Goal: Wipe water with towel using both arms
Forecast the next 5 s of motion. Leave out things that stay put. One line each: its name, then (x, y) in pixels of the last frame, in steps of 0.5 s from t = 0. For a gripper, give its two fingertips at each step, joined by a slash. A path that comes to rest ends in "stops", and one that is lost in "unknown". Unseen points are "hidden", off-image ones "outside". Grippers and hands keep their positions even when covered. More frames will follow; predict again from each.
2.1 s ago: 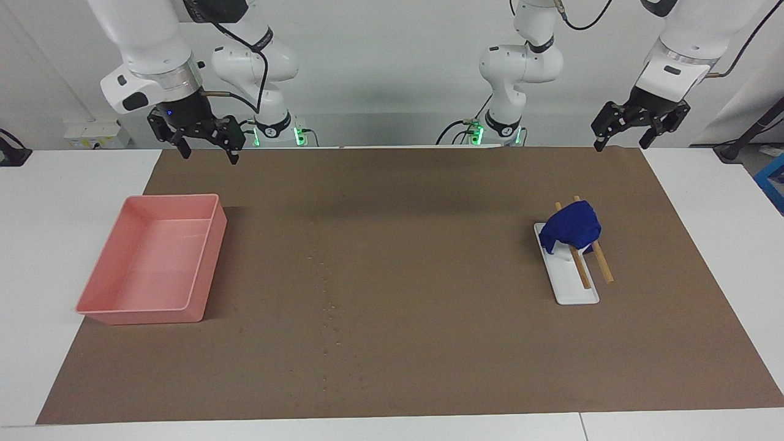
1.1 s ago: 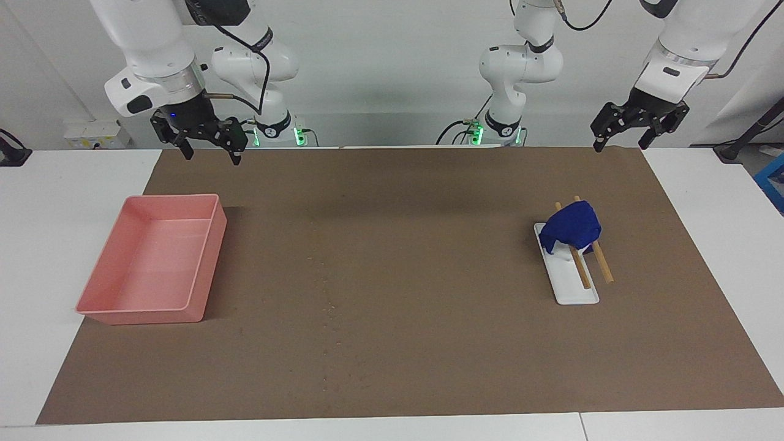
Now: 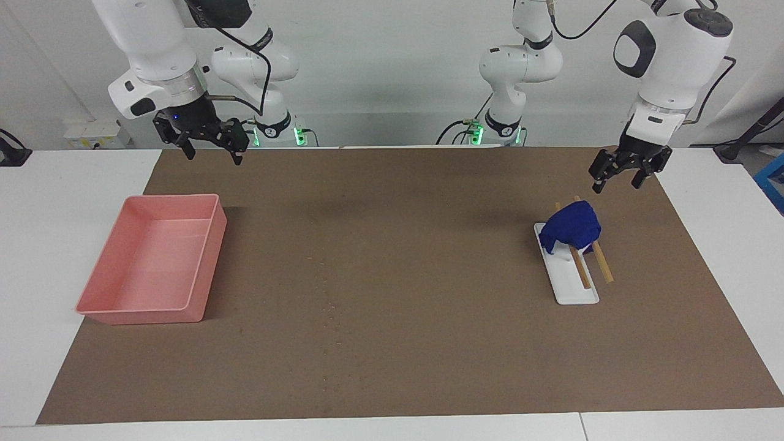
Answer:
dark blue towel: (571, 227) (571, 227) (571, 227) (571, 227) (571, 227) (571, 228) (571, 228) (571, 228) (572, 223) (572, 211) (542, 200)
robot's left gripper: (600, 191)/(637, 185) (577, 219)/(612, 214) (557, 232)/(593, 228) (563, 240)/(599, 236) (561, 240)/(596, 237) (567, 242)/(589, 240) (574, 242)/(584, 241) (581, 234)/(583, 233) (594, 209)/(596, 209) (594, 180)/(596, 179) (560, 168)/(562, 167)
robot's right gripper: (194, 156)/(237, 161) (193, 157)/(237, 162) (193, 157)/(237, 163) (194, 157)/(237, 163) (194, 158)/(238, 163) (195, 157)/(238, 163) (195, 158)/(238, 163) (195, 158)/(238, 163) (195, 158)/(238, 164) (195, 163)/(239, 168) (255, 159)/(293, 166)

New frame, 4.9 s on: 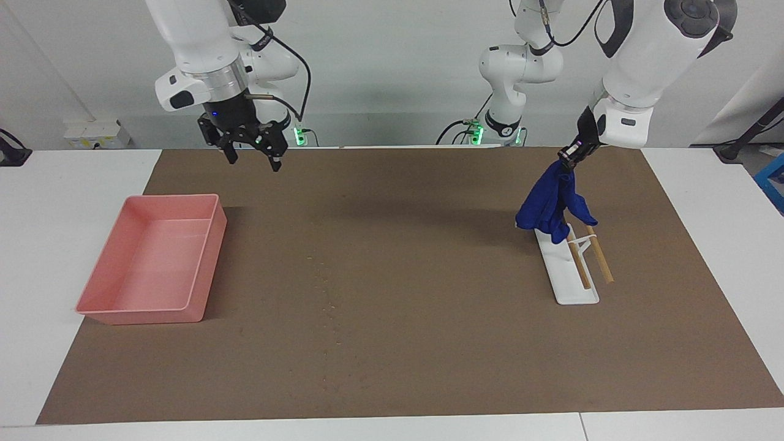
dark blue towel: (554, 203) (508, 191) (471, 184) (440, 183) (422, 174) (404, 166) (389, 182) (367, 205) (350, 254) (336, 319) (331, 342)
robot's left gripper: (567, 170)/(569, 169) (537, 158)/(538, 157) (492, 145)/(493, 144) (456, 142)/(456, 140) (407, 123)/(407, 122) (404, 121)/(403, 119) (412, 123)/(412, 122) (470, 151)/(459, 134) (555, 171)/(545, 147) (598, 170)/(604, 150) (611, 170)/(638, 157)
robot's right gripper: (234, 161)/(275, 168) (287, 156)/(317, 166) (348, 156)/(364, 175) (376, 154)/(386, 179) (397, 162)/(408, 188) (406, 172)/(411, 185) (402, 178)/(403, 180) (380, 190)/(381, 192) (350, 248)/(351, 250) (344, 321)/(345, 323) (333, 334)/(335, 335)

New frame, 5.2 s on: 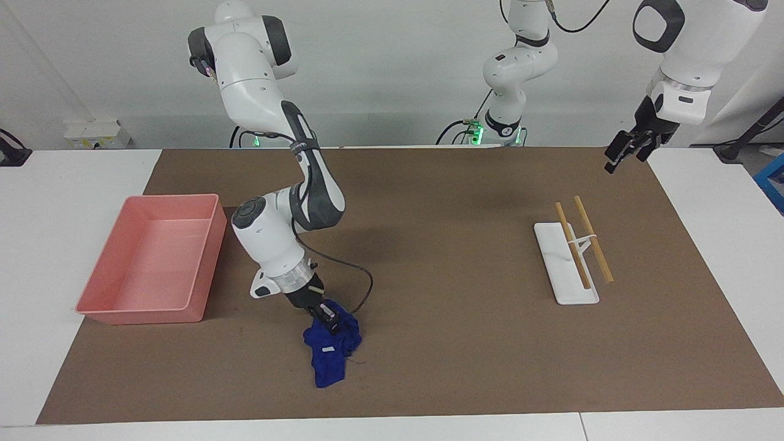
dark blue towel: (331, 344) (332, 333) (328, 296) (323, 259) (321, 222) (312, 196) (269, 175) (197, 184) (170, 207) (175, 223) (180, 233)
robot's left gripper: (612, 170)/(642, 159) (610, 189)/(645, 179) (601, 195)/(636, 187) (582, 204)/(617, 198) (582, 203)/(618, 201) stops
robot's right gripper: (333, 330)/(335, 332) (330, 316)/(332, 318) (328, 291)/(330, 292) (322, 243)/(323, 244) (318, 207)/(320, 208) (311, 185)/(313, 186) (269, 159)/(271, 160) (192, 169)/(195, 170) (152, 195)/(155, 196) (166, 215)/(169, 216) (158, 214)/(178, 217)

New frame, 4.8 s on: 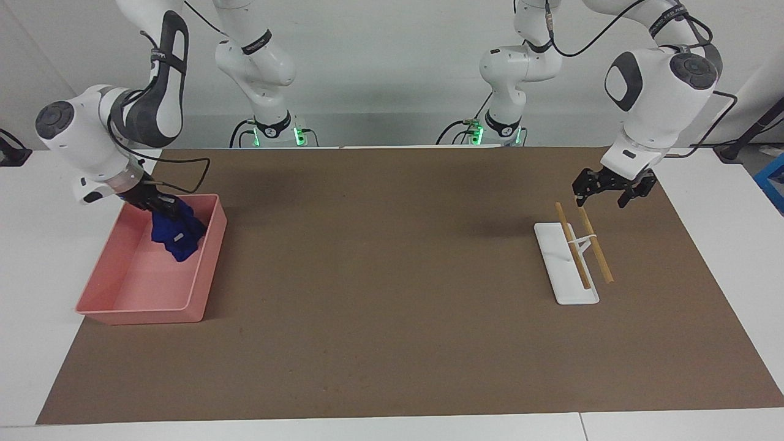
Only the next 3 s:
robot's left gripper: (582, 204)/(621, 205) (588, 193)/(628, 193) (599, 171)/(641, 172) (600, 167)/(642, 167) (600, 167)/(642, 167) (596, 166)/(637, 168) (594, 166)/(635, 168)
robot's right gripper: (166, 216)/(176, 218) (150, 205)/(185, 208) (174, 179)/(215, 183) (201, 159)/(244, 163) (177, 158)/(220, 164) stops

